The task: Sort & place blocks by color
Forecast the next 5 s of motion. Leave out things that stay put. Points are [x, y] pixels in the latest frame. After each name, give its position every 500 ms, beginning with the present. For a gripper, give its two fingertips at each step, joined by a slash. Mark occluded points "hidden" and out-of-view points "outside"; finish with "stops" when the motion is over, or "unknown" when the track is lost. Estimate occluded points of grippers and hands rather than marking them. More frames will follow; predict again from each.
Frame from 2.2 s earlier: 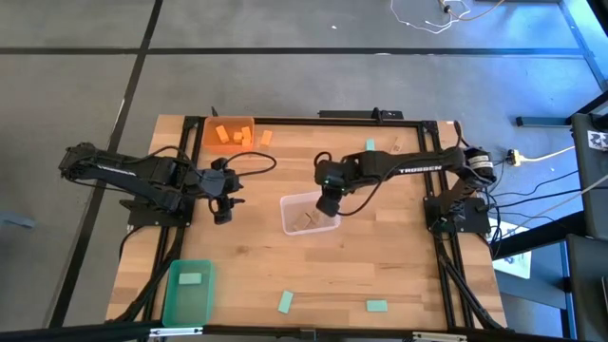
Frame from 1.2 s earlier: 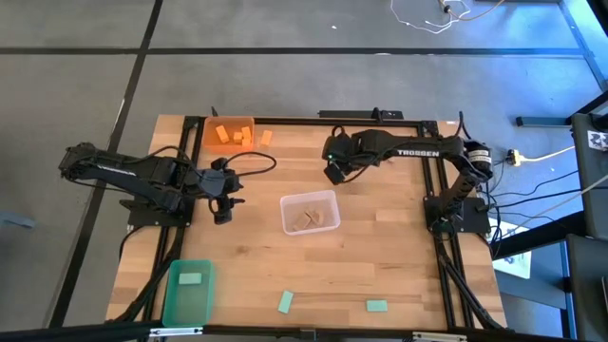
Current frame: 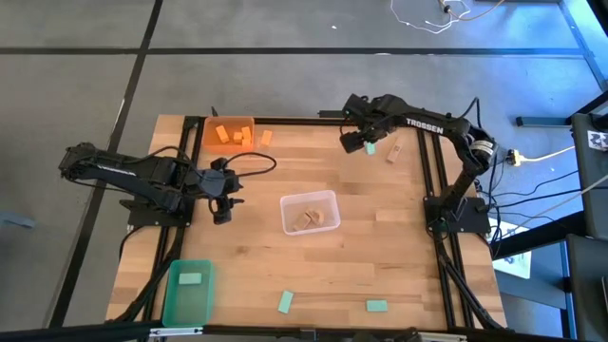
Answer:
robot's right gripper: [358, 144]/[370, 139] [362, 143]/[373, 139] [370, 151]/[381, 148] [370, 152]/[381, 148] [368, 152]/[379, 148] [364, 146]/[375, 142] [366, 152]/[376, 146] [365, 153]/[375, 148] [365, 154]/[376, 149] [366, 153]/[373, 150] [363, 155]/[369, 152]

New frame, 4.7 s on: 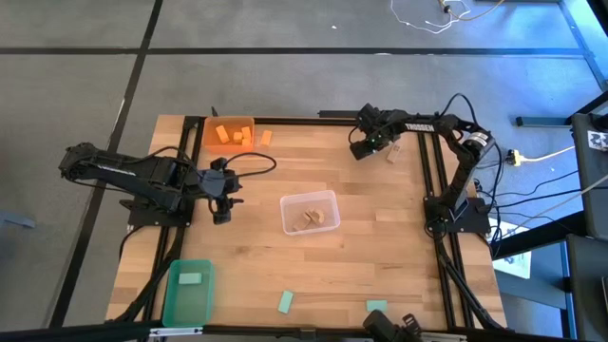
green block: [372, 145] hidden hidden hidden hidden [285, 209] stops
robot's left gripper: [243, 188]/[244, 200] [243, 188]/[244, 200] [244, 188]/[243, 200] [253, 187]/[251, 199] [265, 193]/[263, 205] [280, 198]/[278, 211] [282, 198]/[280, 212] [284, 198]/[283, 211] [285, 196]/[285, 209] [288, 200]/[288, 213] [288, 201]/[288, 214]
robot's right gripper: [366, 154]/[372, 151] [357, 155]/[362, 152] [329, 157]/[334, 152] [301, 191]/[304, 185] [290, 206]/[291, 197] [285, 215]/[285, 206] stops

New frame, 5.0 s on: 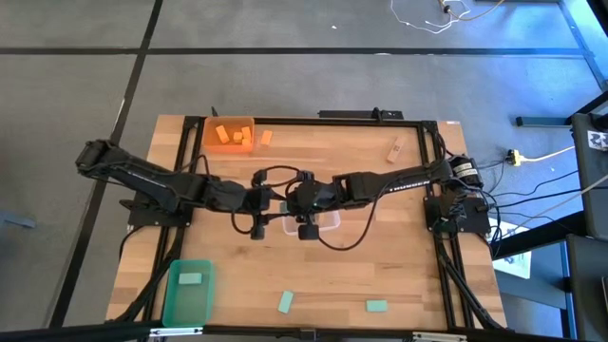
green block: [285, 208] [285, 207] [285, 207] [285, 207] [284, 205] [255, 200] [217, 234] hidden hidden [200, 288] [200, 290]
robot's left gripper: [288, 201]/[288, 214] [289, 199]/[289, 212] [291, 199]/[292, 212] [291, 201]/[292, 210] [289, 201]/[289, 209] [261, 196]/[261, 205] [224, 232]/[221, 240] [193, 268]/[193, 275] [189, 285]/[189, 291] [196, 284]/[196, 294] [204, 281]/[203, 291]
robot's right gripper: [286, 214]/[286, 205] [286, 214]/[286, 205] [288, 215]/[287, 206] [288, 214]/[287, 205] [288, 215]/[287, 202] [291, 208]/[290, 195] [294, 213]/[293, 200] [293, 213]/[292, 201] [294, 220]/[292, 207] [294, 220]/[292, 207] [310, 224]/[310, 211]

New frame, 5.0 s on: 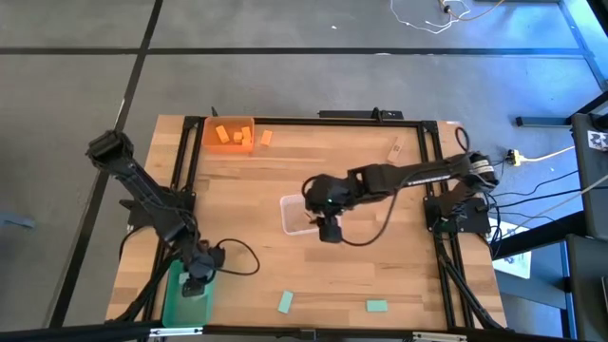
green block: [200, 290] [211, 287] [221, 284] [227, 282] stops
green block: [376, 306] [376, 306] [376, 306] [376, 306] hidden [376, 306] [375, 307] [373, 309] [370, 301] [361, 290] [361, 287]
green block: [190, 278] [200, 273] [213, 268] [221, 265] stops
green plastic bin: [188, 293] [200, 288] [211, 283] [218, 280] stops
robot's left gripper: [204, 281]/[203, 291] [221, 270]/[219, 280] [237, 265]/[234, 276] [248, 265]/[244, 275] stops
robot's right gripper: [310, 224]/[310, 211] [329, 239]/[329, 227] [340, 262]/[340, 249] [357, 276]/[360, 264] [378, 309]/[378, 296] [383, 312]/[383, 299] [378, 310]/[378, 297] [375, 313]/[375, 300] [374, 304]/[374, 291] [364, 289]/[363, 276] [369, 291]/[369, 278]

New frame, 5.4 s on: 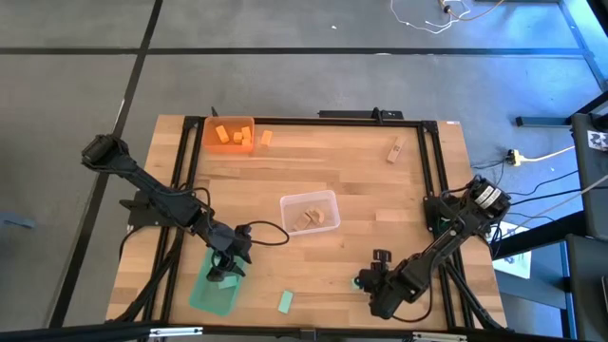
green block: [361, 284] [360, 283] [360, 282] [352, 277] [341, 271] [322, 263] [298, 251] [290, 242] stops
robot's left gripper: [251, 265]/[245, 275] [251, 265]/[245, 275] [251, 265]/[245, 275] [251, 265]/[245, 275] [257, 258]/[252, 269] [269, 247]/[263, 258] [275, 246]/[269, 255] [280, 234]/[275, 243] [282, 237]/[277, 246] [287, 236]/[282, 245] [289, 237]/[285, 245]
robot's right gripper: [368, 289]/[369, 276] [364, 287]/[366, 275] [362, 286]/[364, 274] [358, 281]/[359, 273] [346, 270]/[348, 263] [325, 274]/[326, 266] [299, 257]/[299, 249] [292, 248]/[291, 240] stops

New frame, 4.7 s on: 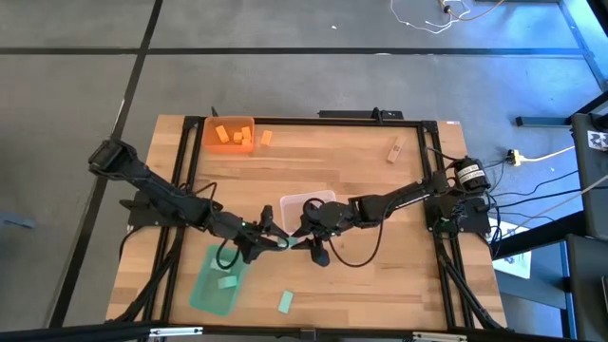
green block: [289, 242] [288, 243] [278, 247] [252, 256] [226, 264] [212, 271] [213, 273] stops
robot's left gripper: [288, 237]/[284, 246] [288, 240]/[286, 245] [286, 241]/[285, 244] [262, 244]/[261, 247] [222, 254]/[220, 257] [210, 273]/[208, 276] [212, 274]/[210, 280] [210, 275]/[208, 281] [213, 273]/[212, 278] stops

